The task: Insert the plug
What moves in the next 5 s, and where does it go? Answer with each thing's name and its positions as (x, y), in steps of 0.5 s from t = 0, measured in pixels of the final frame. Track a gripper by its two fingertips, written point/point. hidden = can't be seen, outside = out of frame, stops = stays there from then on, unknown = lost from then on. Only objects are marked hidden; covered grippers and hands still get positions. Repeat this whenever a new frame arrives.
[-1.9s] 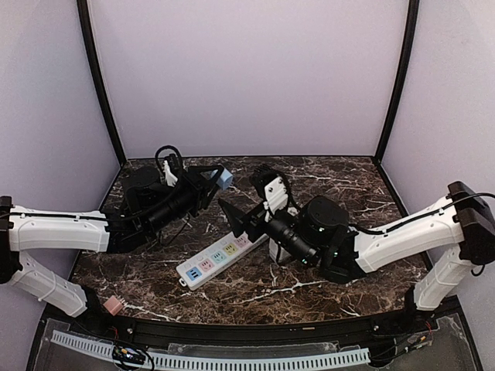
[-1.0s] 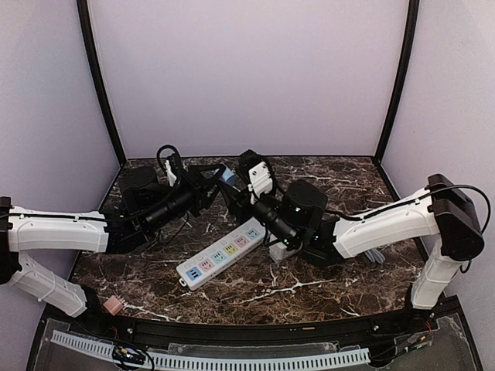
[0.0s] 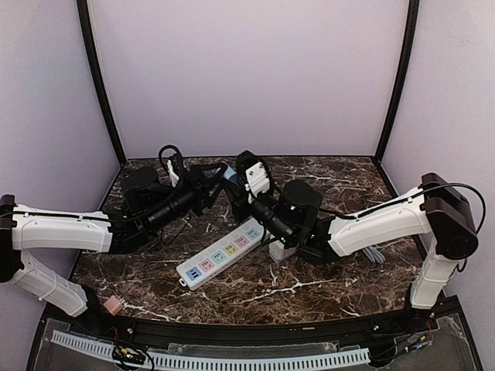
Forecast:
blue plug adapter: (229, 175) (232, 174) (249, 149) (235, 163) hidden hidden hidden hidden hidden hidden (230, 254)
left gripper: (227, 165)/(221, 184) (223, 165)/(218, 194) (206, 181)/(199, 201) (205, 215)/(197, 230) (200, 229)/(193, 244) (194, 233)/(188, 249) (188, 232)/(182, 249) (185, 231)/(179, 248) stops
right gripper: (224, 182)/(235, 174) (228, 180)/(239, 171) (246, 157)/(256, 147) (236, 170)/(243, 160) (243, 202)/(250, 193) (241, 229)/(251, 224) (231, 244)/(242, 239) (227, 248)/(239, 243) (227, 250)/(238, 244) (226, 253)/(238, 247) (222, 257)/(234, 250)

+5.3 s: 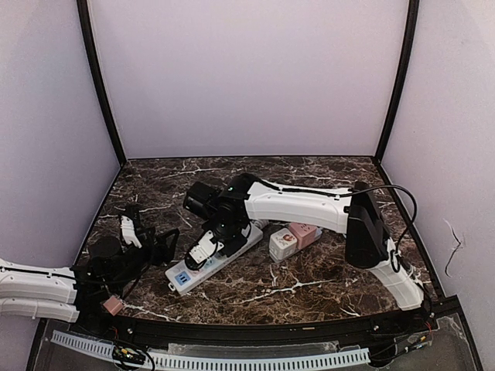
white power strip: (214, 257) (216, 263) (222, 288) (226, 294) stops
left gripper: (179, 230)/(174, 248) (177, 228)/(172, 247) (177, 228)/(172, 247) (177, 229)/(172, 247) (177, 229)/(172, 247) (178, 229)/(172, 247) (178, 229)/(173, 247) (187, 236)/(181, 253) (189, 230)/(184, 249) (169, 227)/(168, 246) (152, 259)/(128, 267)
right gripper: (216, 254)/(227, 247) (217, 260)/(229, 253) (222, 284)/(234, 278) (224, 289)/(236, 282) (224, 289)/(236, 282) (222, 291)/(243, 282) (243, 298)/(264, 290) (268, 302)/(281, 287) (254, 262)/(269, 266) (267, 220)/(278, 243) (273, 217)/(286, 242)

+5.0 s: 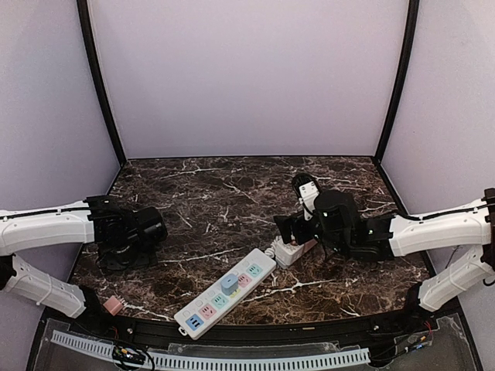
pink plug adapter: (114, 305) (114, 305) (114, 305) (114, 305) (114, 305) (114, 304) (114, 297) (113, 295) (114, 294) hidden hidden
left gripper: (151, 261)/(125, 268) (138, 285)/(104, 294) (135, 285)/(101, 298) (128, 299)/(103, 304) (126, 300)/(104, 304) (124, 299)/(107, 305) (122, 292)/(107, 299) (120, 290)/(106, 298) (121, 291)/(107, 298) (121, 288)/(107, 295) (124, 283)/(111, 287)
right gripper: (274, 217)/(286, 242) (276, 220)/(288, 244) (276, 226)/(287, 248) (279, 223)/(289, 245) (278, 229)/(288, 250) (278, 229)/(288, 250) (277, 230)/(287, 250) (275, 232)/(286, 252) (272, 234)/(285, 254) stops

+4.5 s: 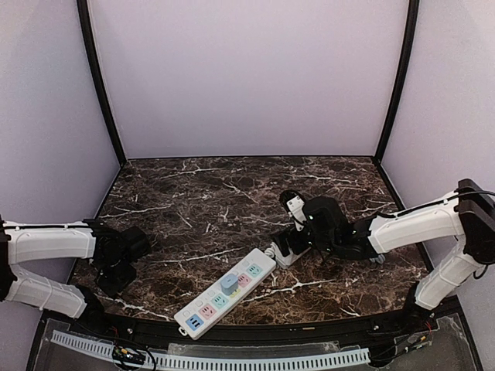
pink plug adapter: hidden hidden hidden hidden hidden (195, 226) (216, 227) (232, 243) (239, 253) (241, 257) (242, 259)
left gripper: (121, 288)/(108, 294) (124, 283)/(111, 287) (134, 275)/(118, 277) (156, 265)/(141, 268) (175, 244)/(167, 252) (194, 223)/(192, 236) (214, 221)/(215, 236) (229, 236)/(231, 252) (235, 244)/(240, 263) (237, 248)/(244, 268) (238, 250)/(244, 270)
right gripper: (271, 235)/(284, 255) (270, 235)/(283, 255) (270, 235)/(283, 255) (270, 235)/(283, 255) (270, 228)/(286, 248) (271, 221)/(288, 241) (264, 209)/(286, 229) (256, 216)/(281, 229) (248, 238)/(268, 242) (244, 252)/(261, 252) (242, 254)/(258, 256)

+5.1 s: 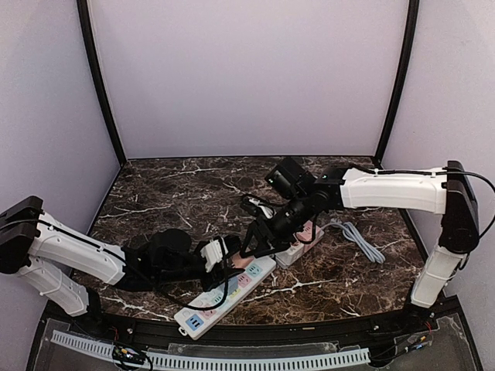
pink plug adapter: (242, 260) (243, 262) (243, 263) (247, 259) (259, 249) (266, 244) (261, 229) (260, 239) (258, 248) (256, 260) (255, 263)
left gripper: (238, 250)/(244, 270) (239, 253)/(245, 272) (238, 254)/(245, 273) (229, 246)/(243, 277) (225, 248)/(235, 283) (226, 259)/(233, 293) (211, 252)/(224, 286) (210, 250)/(222, 283) (196, 258)/(209, 268) (181, 260)/(193, 254) (179, 260)/(191, 255)
right gripper: (241, 254)/(258, 257) (241, 257)/(253, 259) (242, 259)/(253, 259) (245, 258)/(256, 255) (257, 249)/(267, 244) (266, 246)/(275, 240) (262, 233)/(270, 226) (259, 242)/(269, 236) (255, 251)/(266, 245) (251, 262)/(264, 257) (250, 264)/(263, 259)

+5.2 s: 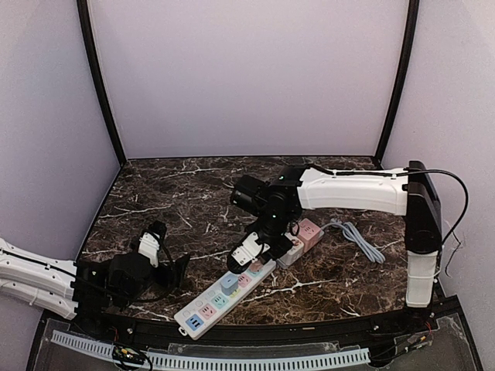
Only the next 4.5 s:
right gripper: (250, 264)/(263, 260) (248, 264)/(261, 260) (249, 264)/(262, 260) (250, 266)/(262, 261) (249, 266)/(262, 262) (247, 265)/(260, 261) (245, 265)/(259, 262) (244, 265)/(258, 262) (242, 263)/(258, 261) (256, 228)/(275, 238)

